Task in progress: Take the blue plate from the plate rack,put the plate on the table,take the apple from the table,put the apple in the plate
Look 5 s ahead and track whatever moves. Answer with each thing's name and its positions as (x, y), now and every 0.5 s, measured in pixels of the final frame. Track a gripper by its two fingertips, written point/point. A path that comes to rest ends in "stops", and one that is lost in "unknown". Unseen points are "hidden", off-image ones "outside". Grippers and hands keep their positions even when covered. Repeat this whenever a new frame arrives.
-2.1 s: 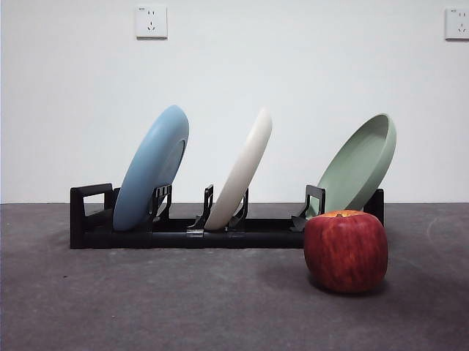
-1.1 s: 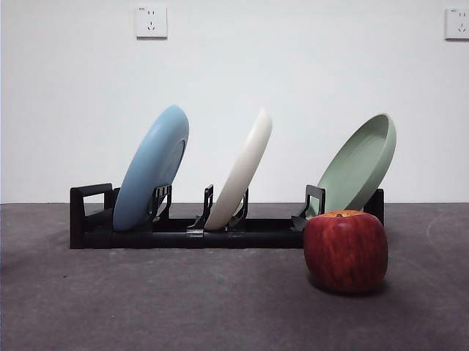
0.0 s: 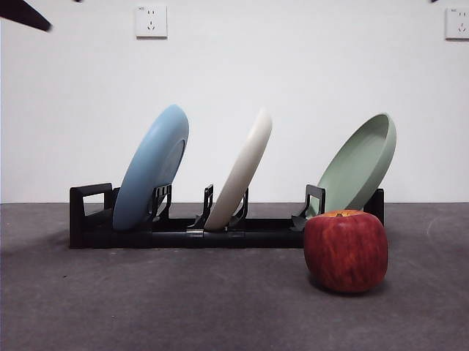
blue plate: (151, 167) (151, 167) (152, 166) (165, 126) (115, 9) (111, 36) (125, 226) (147, 267) (148, 275) stops
left gripper: (51, 29)/(81, 1) (145, 96)/(186, 73) (158, 126)/(189, 118) (179, 84)/(193, 83) outside outside (175, 232)/(180, 223) (185, 280)/(193, 269) outside outside outside
right gripper: outside outside outside outside outside outside outside outside (352, 47)/(420, 88) (311, 194)/(382, 191) (310, 256)/(383, 233)

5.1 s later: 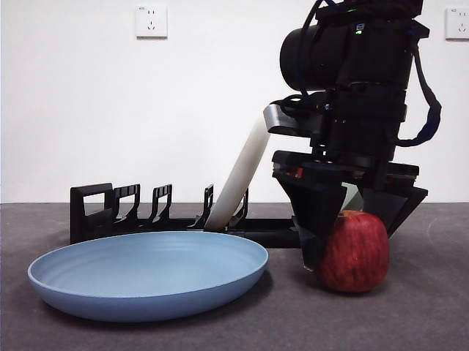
red apple: (349, 252) (260, 143) (159, 190) (161, 245) (153, 246) stops
left gripper: outside outside outside outside outside outside outside (71, 42)/(75, 36) (61, 52)/(66, 45) outside outside
right gripper: (310, 269)/(383, 241) (221, 150)/(293, 147) (116, 205)/(192, 193) (118, 261)/(198, 242) (119, 166)/(206, 170) outside outside (324, 51)/(329, 57) (337, 75)/(343, 82) stops

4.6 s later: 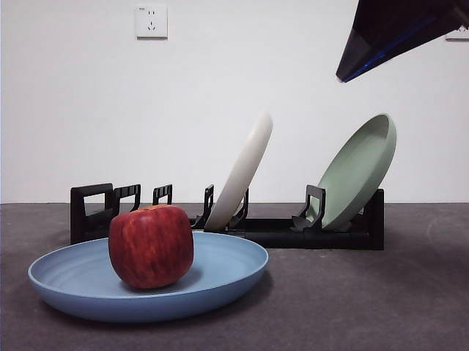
right gripper: (337, 75)/(343, 82) (338, 75)/(344, 81) (373, 53)/(379, 60) (395, 39)/(401, 46) outside outside outside outside outside outside outside

